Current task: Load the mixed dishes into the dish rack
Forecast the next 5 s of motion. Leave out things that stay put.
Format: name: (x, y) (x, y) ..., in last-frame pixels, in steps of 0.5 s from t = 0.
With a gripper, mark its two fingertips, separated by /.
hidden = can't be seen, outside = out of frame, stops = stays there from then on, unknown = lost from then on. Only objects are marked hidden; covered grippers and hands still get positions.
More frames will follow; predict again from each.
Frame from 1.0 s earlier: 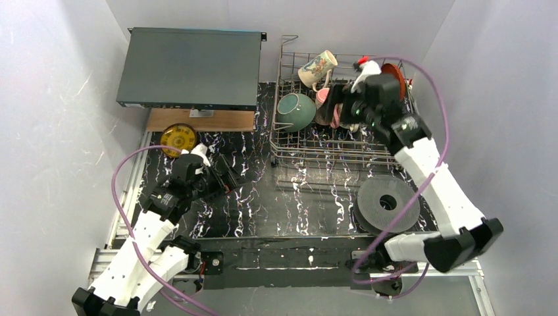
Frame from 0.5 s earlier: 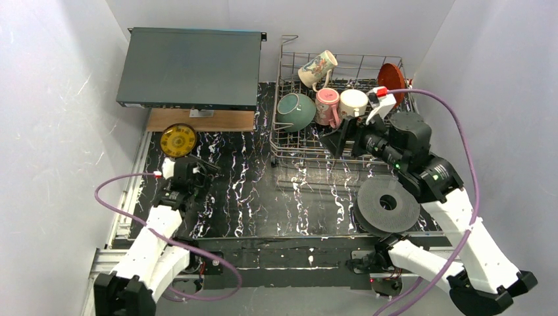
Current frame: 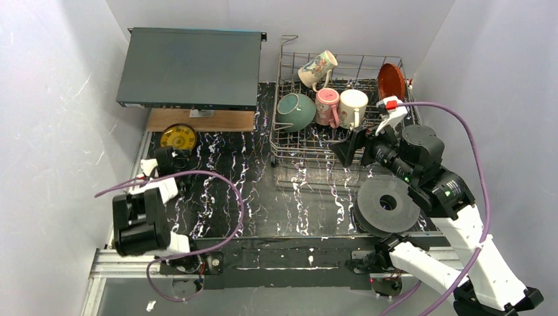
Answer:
yellow patterned plate: (179, 140) (178, 138) (180, 140) (190, 150) (233, 157) (258, 166) (267, 165) (286, 145) (376, 102) hidden hidden
left gripper: (177, 152)/(172, 148) (180, 148)/(173, 144) (172, 153)/(167, 150) (180, 164)/(175, 160) (218, 171)/(215, 166) (241, 177)/(239, 172) (246, 176)/(242, 171) (249, 168)/(242, 159) (253, 179)/(246, 171) (255, 184)/(248, 176) (256, 182)/(249, 175)
right gripper: (330, 146)/(344, 164) (336, 146)/(350, 166) (334, 146)/(346, 165) (324, 149)/(336, 164) (302, 155)/(312, 162) (285, 160)/(293, 163) (282, 160)/(286, 164) (303, 143)/(307, 147) (383, 106)/(387, 109) (391, 90)/(397, 92) (381, 79)/(387, 81)

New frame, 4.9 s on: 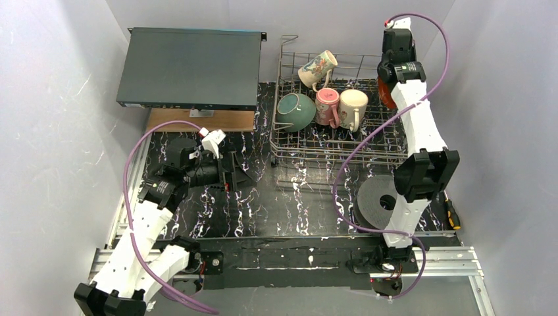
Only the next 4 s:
left gripper: (256, 183)/(249, 175) (256, 180)/(249, 172) (259, 176)/(252, 169) (259, 176)/(252, 169) (257, 175)/(250, 167) (252, 169)/(244, 160) (244, 161)/(233, 154) (222, 157)/(220, 149) (210, 155)/(214, 144)
right gripper: (384, 79)/(390, 81) (372, 79)/(379, 81) (366, 79)/(372, 81) (356, 80)/(364, 83) (355, 84)/(364, 86) (363, 95)/(375, 99) (360, 127)/(377, 134) (373, 138)/(384, 156) (385, 142)/(390, 167)

